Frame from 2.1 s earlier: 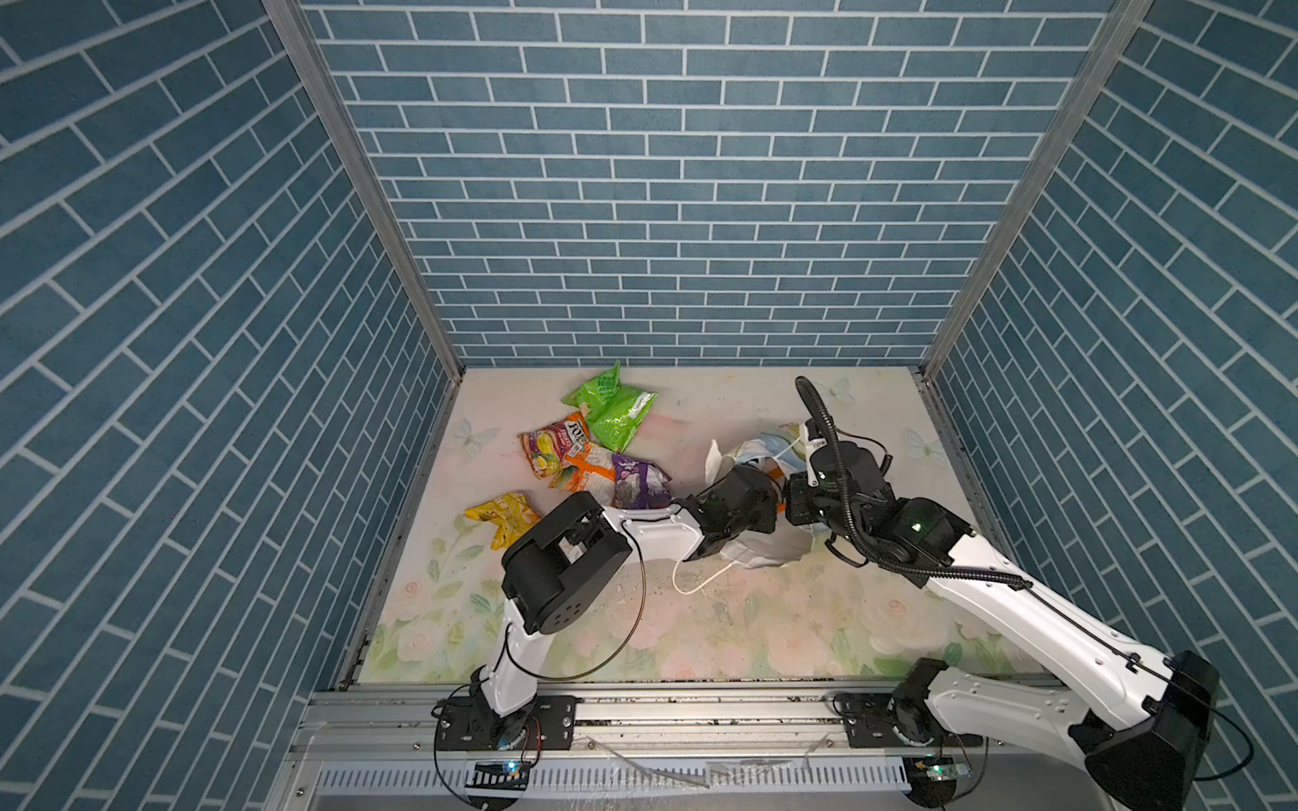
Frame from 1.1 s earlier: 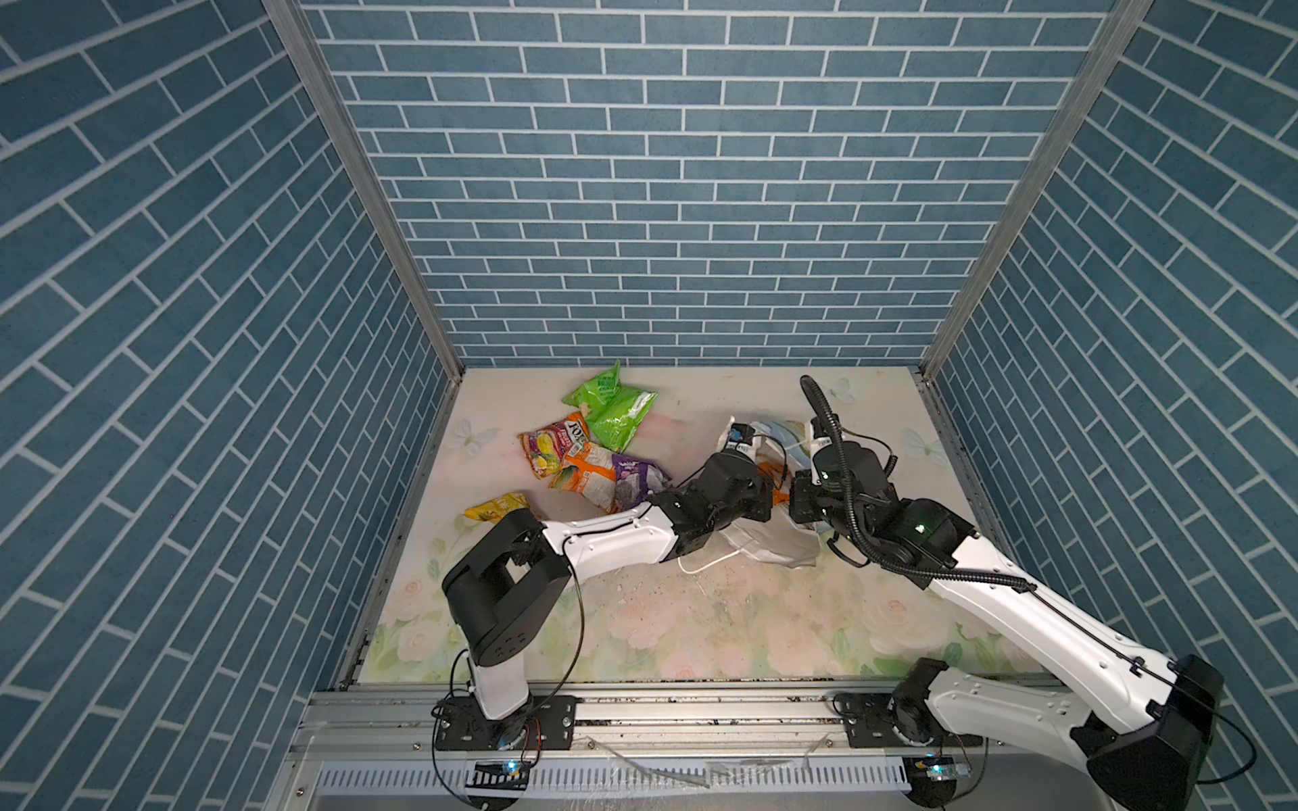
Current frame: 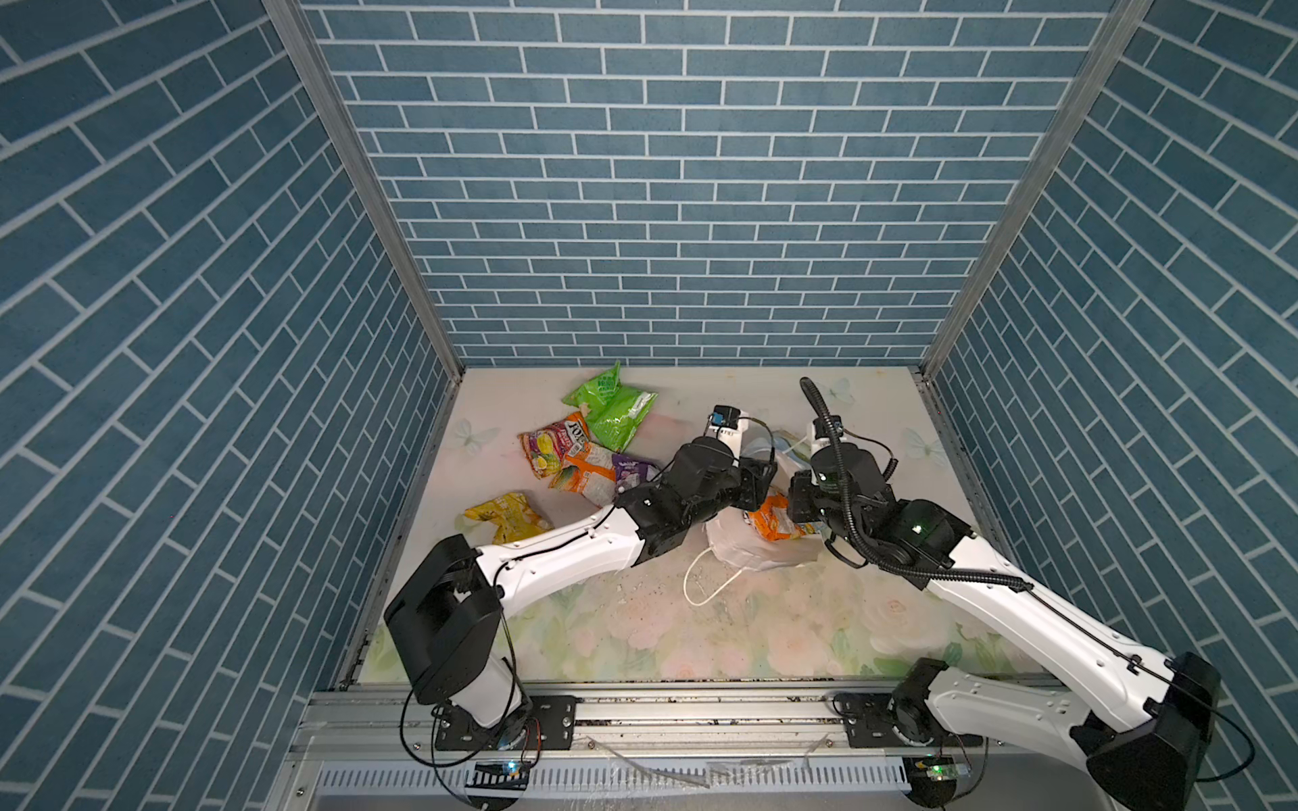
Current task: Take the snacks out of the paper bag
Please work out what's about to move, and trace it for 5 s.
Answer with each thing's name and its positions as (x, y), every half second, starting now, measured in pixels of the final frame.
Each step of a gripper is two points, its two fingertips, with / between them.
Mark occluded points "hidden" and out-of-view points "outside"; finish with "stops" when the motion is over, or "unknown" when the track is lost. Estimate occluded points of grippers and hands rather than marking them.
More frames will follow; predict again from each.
orange snack packet: (773, 517) (773, 511) (773, 501) (777, 507) (774, 501) (771, 494) (766, 489) (760, 485) (755, 483) (738, 474) (683, 454)
left gripper: (771, 483)/(767, 507) (775, 505)/(773, 529) (785, 505)/(785, 529) (783, 511)/(783, 525) (777, 505)/(777, 517) (770, 500)/(772, 510) (763, 495)/(765, 503) (753, 490)/(755, 498) (746, 487)/(748, 495) (723, 477)/(725, 485) (668, 457)/(671, 465)

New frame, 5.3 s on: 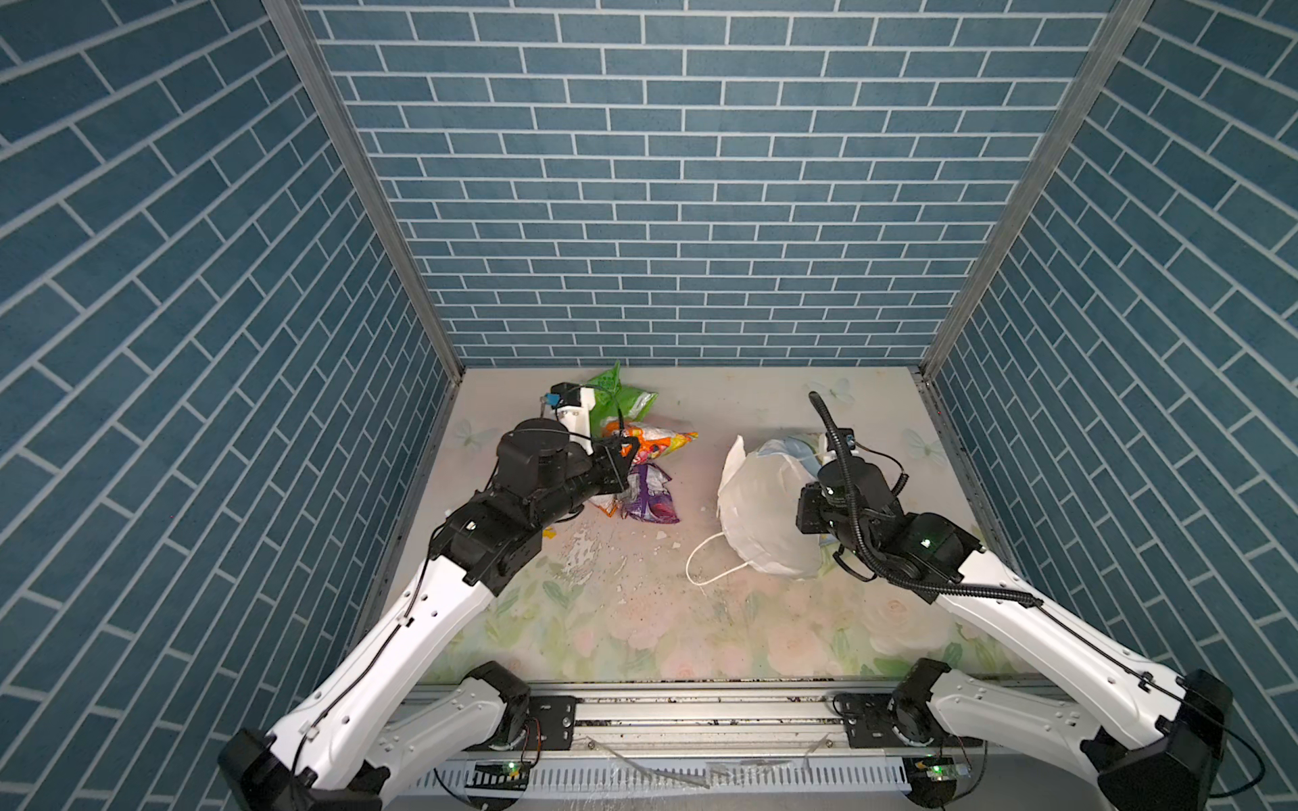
printed paper bag: (779, 505) (785, 520) (785, 527) (783, 527) (787, 527) (789, 527) (792, 526) (794, 525) (797, 527) stops
orange snack packet: (647, 440) hidden hidden (539, 529) hidden (539, 523) stops
yellow snack packet: (505, 519) hidden (486, 492) stops
left gripper: (631, 444)/(635, 452) (579, 465)/(585, 475) (572, 465)/(581, 484) (638, 443)/(629, 473) (685, 481)/(668, 514) (736, 520)/(714, 552) (765, 531)/(742, 561) (794, 542)/(771, 571) (815, 532)/(803, 559) (823, 531)/(815, 557) (834, 530)/(825, 559)
right gripper: (799, 511)/(801, 519) (804, 515)/(806, 524) (807, 527)/(809, 535) (809, 529)/(811, 537) (802, 523)/(804, 531) (811, 525)/(813, 533) (814, 525)/(816, 533) (817, 525)/(818, 533) stops

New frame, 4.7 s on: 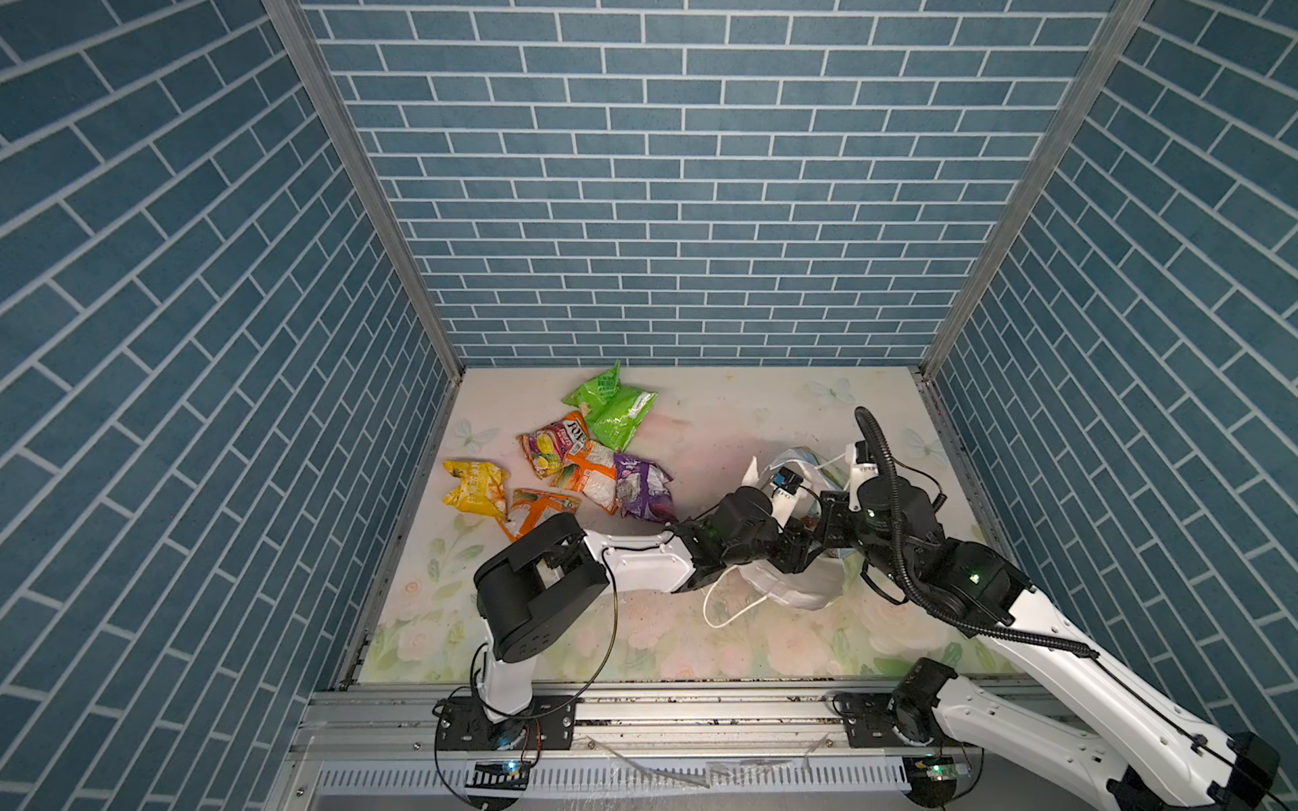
printed paper bag: (801, 525) (807, 521) (814, 524) (820, 527) (828, 529) (833, 532) (827, 534) (823, 535) (831, 532) stops
left gripper: (825, 531)/(817, 558) (838, 529)/(830, 560) (846, 527)/(840, 557) (854, 525)/(850, 554) (864, 525)/(860, 554) (869, 527)/(865, 555) (863, 529)/(861, 557) (858, 532)/(856, 558) (868, 530)/(866, 553) stops
right gripper: (821, 521)/(823, 529) (825, 519)/(827, 527) (829, 521)/(831, 529) (833, 523)/(835, 531) (844, 529)/(846, 537) (849, 532)/(851, 541) (843, 537)/(845, 545) (836, 539)/(838, 547) (846, 537)/(848, 545) stops

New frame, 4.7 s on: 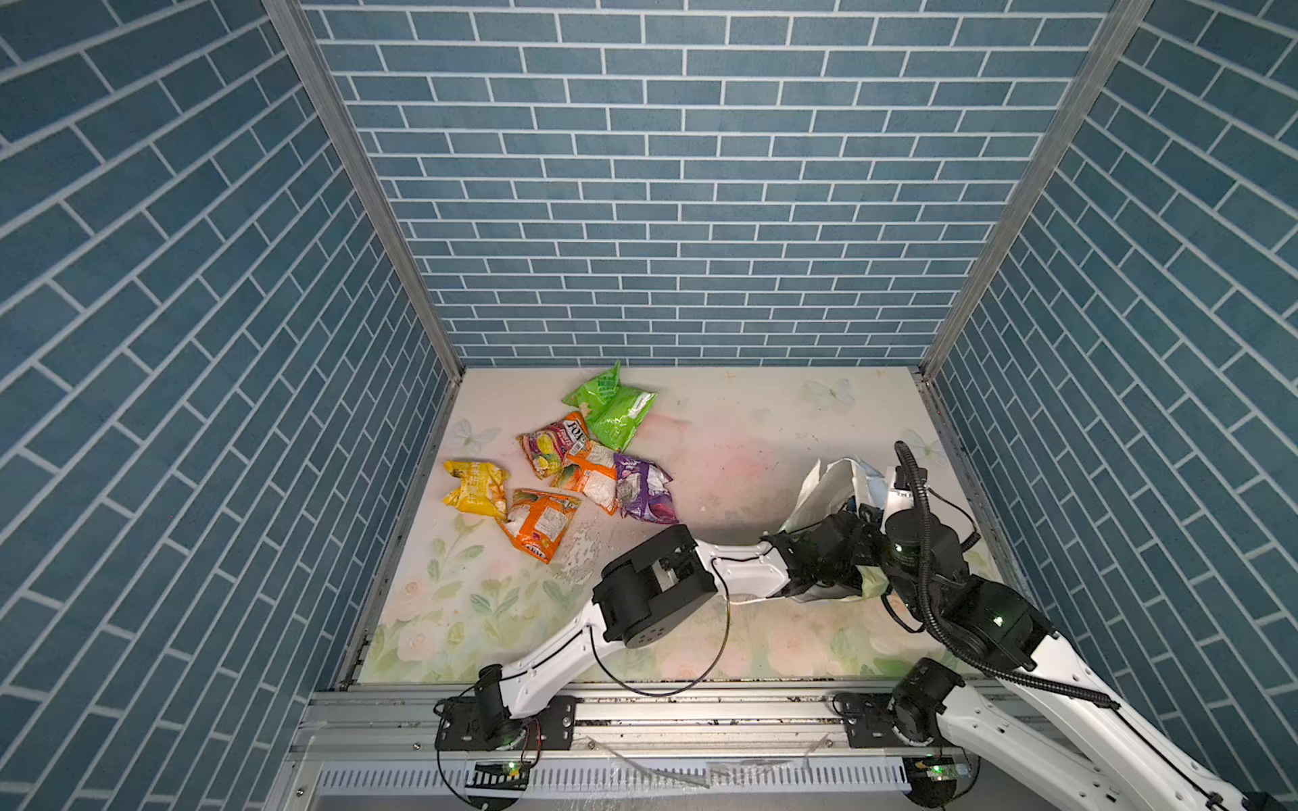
teal snack packet: hidden hidden hidden hidden (825, 539) (823, 536) (820, 532) (814, 517) (812, 511) (804, 504) (775, 478)
left gripper: (876, 529)/(874, 549) (866, 534)/(866, 548) (853, 537)/(853, 547) (842, 537)/(842, 547) (828, 537)/(828, 547) (820, 536)/(820, 546) (814, 534)/(814, 544) (805, 519)/(805, 529) (800, 515)/(800, 525) (790, 508)/(790, 518) (764, 486)/(764, 494)

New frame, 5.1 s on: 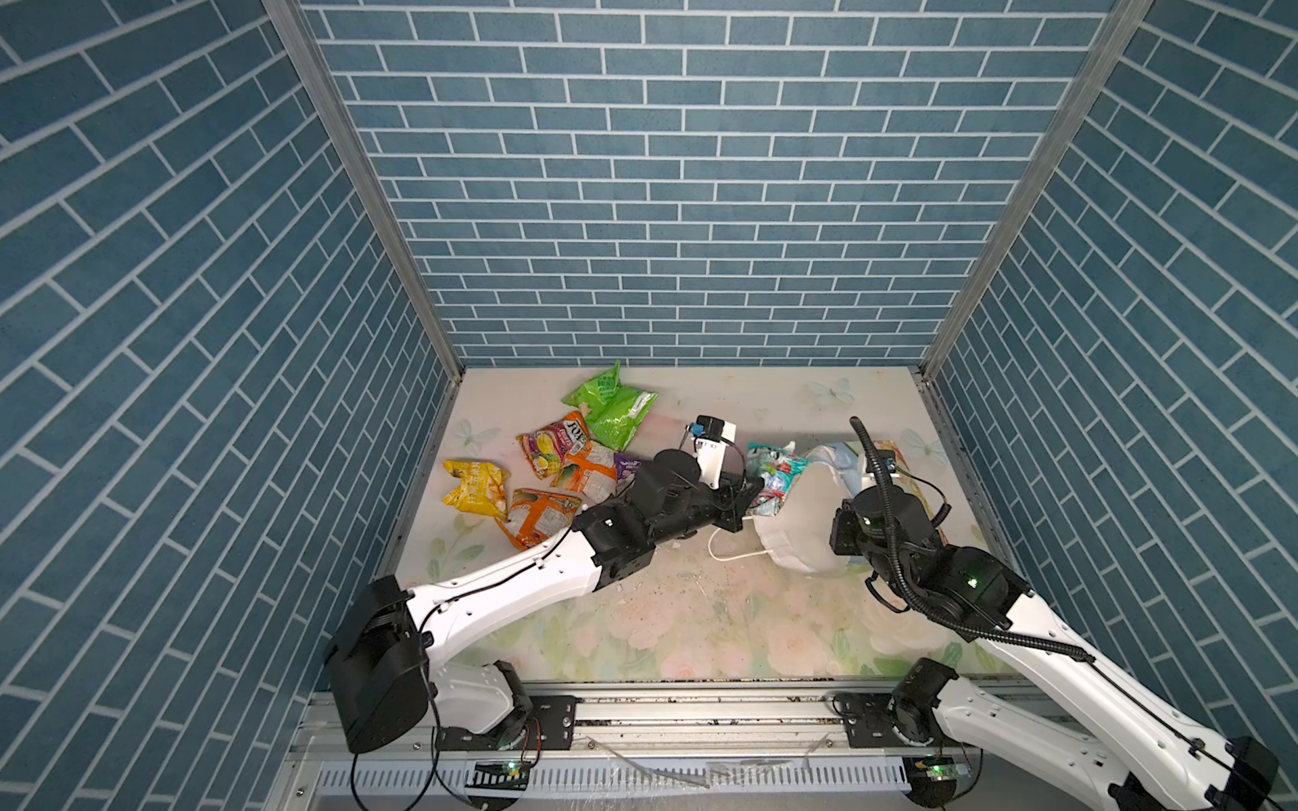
printed paper bag: (830, 507) (806, 499) (782, 459) (778, 418) (771, 394) (766, 387) (758, 384) (751, 381) (738, 383) (725, 391) (730, 389)
teal snack packet: (771, 474) (715, 448) (640, 442) (590, 481) (572, 497) (566, 498) (566, 496) (567, 494) (567, 490) stops
left gripper: (760, 483)/(760, 491) (705, 454)/(707, 462) (630, 447)/(632, 456) (584, 478)/(587, 489) (586, 456)/(594, 478) (577, 437)/(589, 463) (568, 433)/(581, 459) (564, 445)/(579, 473) (556, 457)/(577, 479) (531, 464)/(575, 469) (497, 473)/(565, 471)
right gripper: (831, 529)/(834, 537) (823, 511)/(825, 519) (805, 466)/(807, 474) (804, 420)/(806, 428) (799, 389)/(801, 397) (796, 374)/(798, 382) (804, 369)/(804, 383) (841, 389)/(835, 419) (881, 432)/(865, 468) (905, 488)/(911, 516) (897, 504)/(965, 526)

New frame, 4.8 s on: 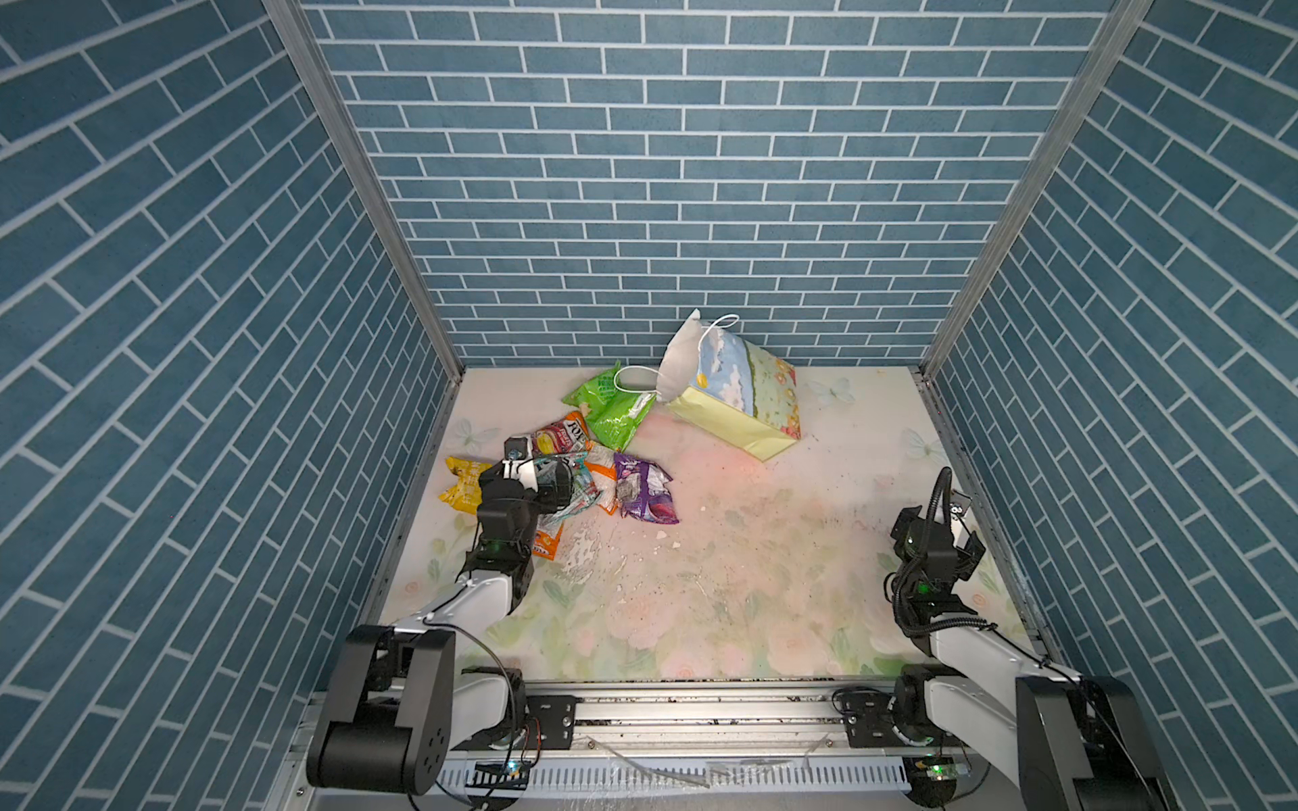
left gripper: (497, 466)/(564, 462) (497, 485)/(568, 489) (497, 496)/(568, 501) (494, 486)/(564, 484) (493, 478)/(562, 472) stops
right gripper: (902, 511)/(969, 531) (885, 491)/(958, 515) (875, 481)/(951, 505) stops

